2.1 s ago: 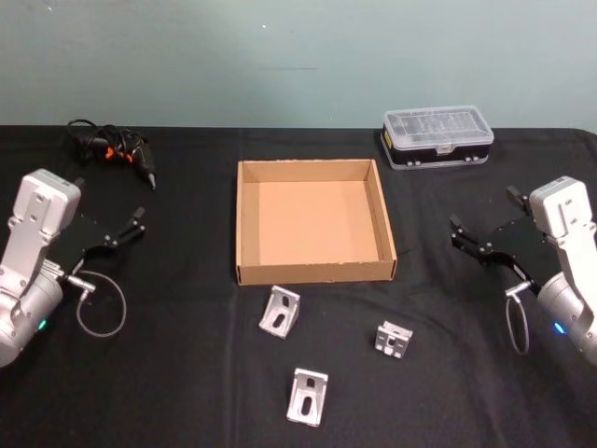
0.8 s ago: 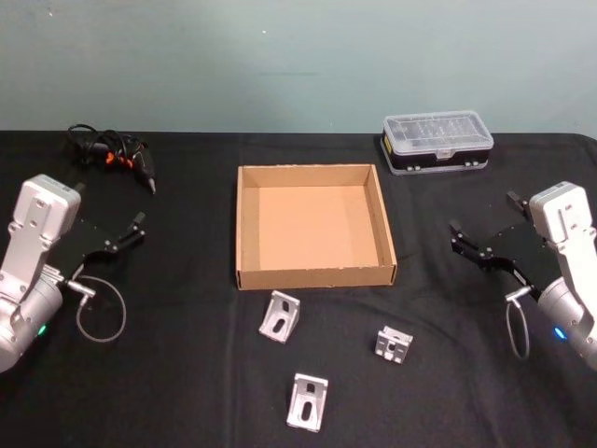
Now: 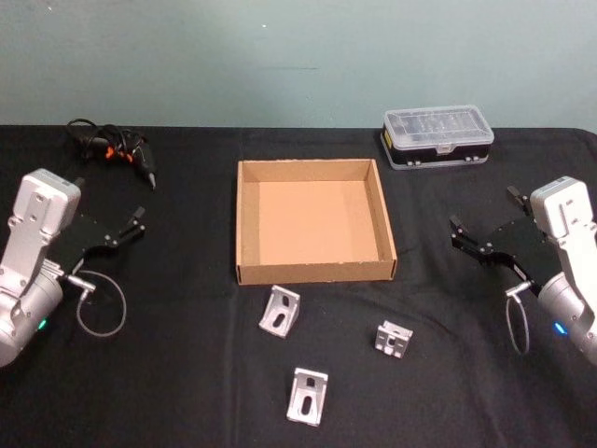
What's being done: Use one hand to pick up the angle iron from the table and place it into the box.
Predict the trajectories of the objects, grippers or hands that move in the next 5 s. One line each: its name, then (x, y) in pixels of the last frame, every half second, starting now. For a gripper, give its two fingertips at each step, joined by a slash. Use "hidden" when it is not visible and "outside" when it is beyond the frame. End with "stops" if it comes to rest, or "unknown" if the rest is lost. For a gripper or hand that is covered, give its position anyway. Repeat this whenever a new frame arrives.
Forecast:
small silver angle bracket: (394, 341) (394, 341) (394, 341) (394, 341) (394, 341) (394, 341) (394, 341) (393, 340) (393, 338) (392, 327) (380, 271)
robot's right gripper: (456, 223)/(509, 194) (457, 225)/(507, 189) (449, 259)/(486, 210) (418, 336)/(443, 277) (401, 362)/(426, 307) (388, 371)/(413, 319) (382, 367)/(408, 316) (384, 357)/(402, 321) (392, 347)/(398, 335) (396, 338)/(399, 332) (398, 270)/(402, 265)

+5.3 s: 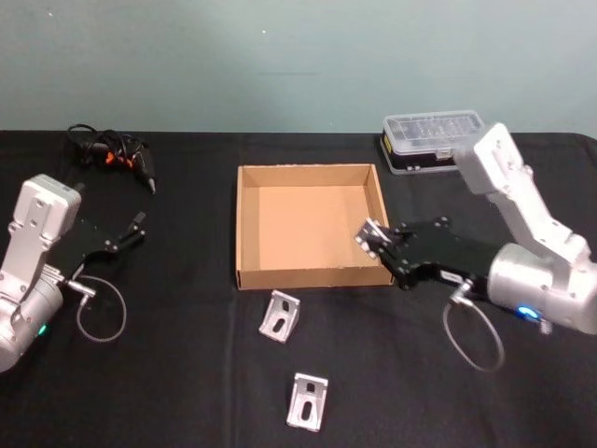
small silver angle bracket: (372, 238) (346, 211) (348, 217) (348, 225) (347, 234) stops
robot's right gripper: (373, 238)/(378, 233) (343, 208)/(348, 203) (343, 216)/(347, 212) (340, 226)/(344, 222) (331, 225)/(351, 208) (339, 218)/(377, 183) (363, 225)/(403, 182) (347, 291)/(381, 235) (323, 369)/(348, 306) (310, 393)/(334, 331) (305, 400)/(330, 340)

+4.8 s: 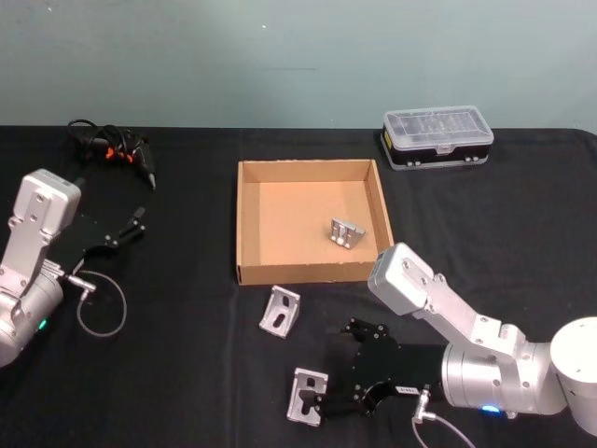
slotted silver angle bracket: (307, 399) (307, 399) (307, 399) (309, 399) (313, 394) (326, 323) (318, 259) (292, 226) (289, 229) (290, 237) (290, 241)
robot's right gripper: (307, 398)/(331, 338) (303, 400)/(328, 342) (304, 397)/(325, 349) (312, 385)/(321, 365) (319, 378)/(322, 372) (334, 317)/(337, 311) (338, 210)/(342, 205) (299, 206)/(303, 201) (295, 218)/(299, 214) (296, 224)/(301, 220) (290, 220)/(310, 202)

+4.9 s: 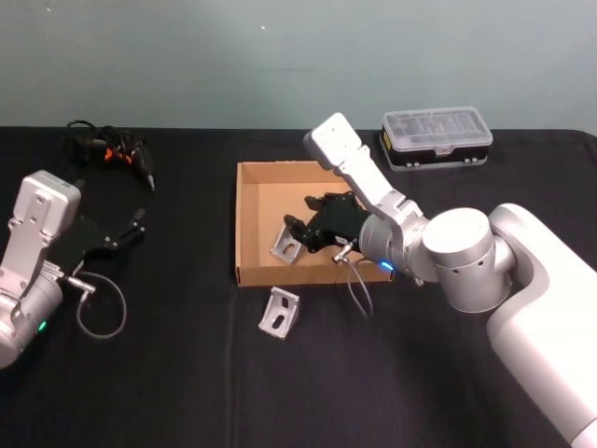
robot's right gripper: (291, 221)/(308, 205) (288, 223)/(323, 191) (302, 225)/(343, 186) (303, 267)/(340, 220) (285, 320)/(319, 268) (280, 324)/(314, 278) (276, 324)/(311, 280) (271, 327)/(306, 284) (270, 324)/(301, 288) (279, 315)/(293, 299) (285, 311)/(289, 307)

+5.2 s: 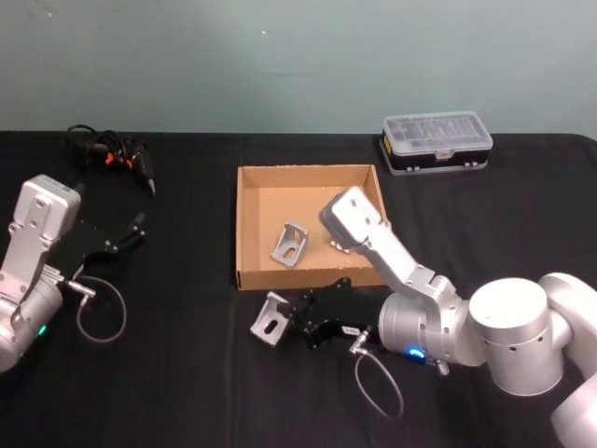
slotted silver angle bracket: (272, 318) (311, 248) (336, 196) (332, 180) (320, 183) (314, 192) (309, 202) (306, 207) stops
robot's right gripper: (286, 305)/(289, 300) (322, 240)/(326, 235) (358, 186)/(363, 182) (342, 174)/(347, 171) (326, 172)/(331, 168) (317, 182)/(321, 179) (313, 193)/(317, 190) (309, 194)/(323, 181) (309, 187)/(344, 158) (346, 183)/(394, 148) (379, 196)/(429, 158)

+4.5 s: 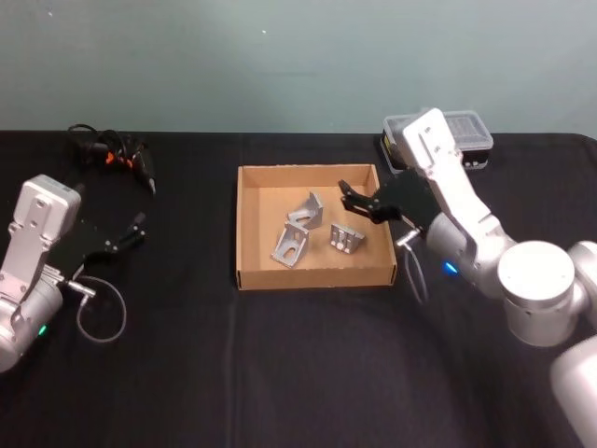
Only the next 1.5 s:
robot's right gripper: (346, 183)/(394, 148) (379, 196)/(429, 158) (395, 202)/(446, 166) (393, 202)/(444, 165)

